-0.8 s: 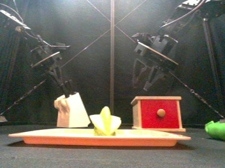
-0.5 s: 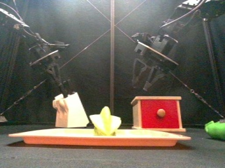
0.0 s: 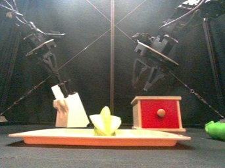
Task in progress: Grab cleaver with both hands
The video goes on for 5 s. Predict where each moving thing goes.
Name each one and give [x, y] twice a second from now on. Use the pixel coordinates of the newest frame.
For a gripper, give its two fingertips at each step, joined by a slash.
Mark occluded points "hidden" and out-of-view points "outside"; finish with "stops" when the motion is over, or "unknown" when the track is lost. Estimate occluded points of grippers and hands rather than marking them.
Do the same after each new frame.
cleaver with black handle: [60, 95] [59, 83] [57, 70] [56, 58] [72, 50] [79, 38] [73, 44] [70, 45] [71, 47] [76, 39] [79, 35]
left gripper: [56, 76]/[58, 75] [53, 63]/[55, 63] [50, 51]/[52, 50] [47, 38]/[49, 38] [55, 31]/[57, 32] [55, 21]/[56, 25] [48, 26]/[50, 30] [45, 27]/[47, 31] [46, 29]/[49, 33] [51, 25]/[53, 30] [54, 25]/[56, 29]
right gripper: [134, 87]/[146, 90] [134, 88]/[146, 90] [134, 88]/[146, 91] [134, 88]/[146, 91] [137, 86]/[148, 88] [122, 76]/[133, 78] [121, 65]/[134, 67] [123, 51]/[137, 58] [113, 33]/[125, 50] [96, 21]/[104, 41] [91, 25]/[99, 40]

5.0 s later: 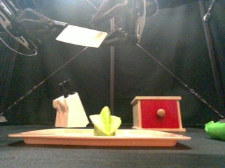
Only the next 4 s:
cleaver with black handle: [79, 35] [79, 37] [81, 41] [87, 50] [94, 60] [97, 66] [99, 72] [99, 73] [99, 74]
left gripper: [54, 25]/[56, 29] [55, 26]/[57, 31] [55, 29]/[57, 34] [56, 40]/[59, 45] [57, 52]/[60, 57] [58, 60]/[61, 64] [58, 66]/[62, 72] [58, 66]/[66, 75] [64, 67]/[69, 73]
right gripper: [91, 25]/[99, 40] [89, 36]/[95, 41] [90, 46]/[93, 45] [99, 55]/[101, 53] [108, 65]/[110, 63] [112, 72]/[113, 69] [115, 77]/[116, 74] stops

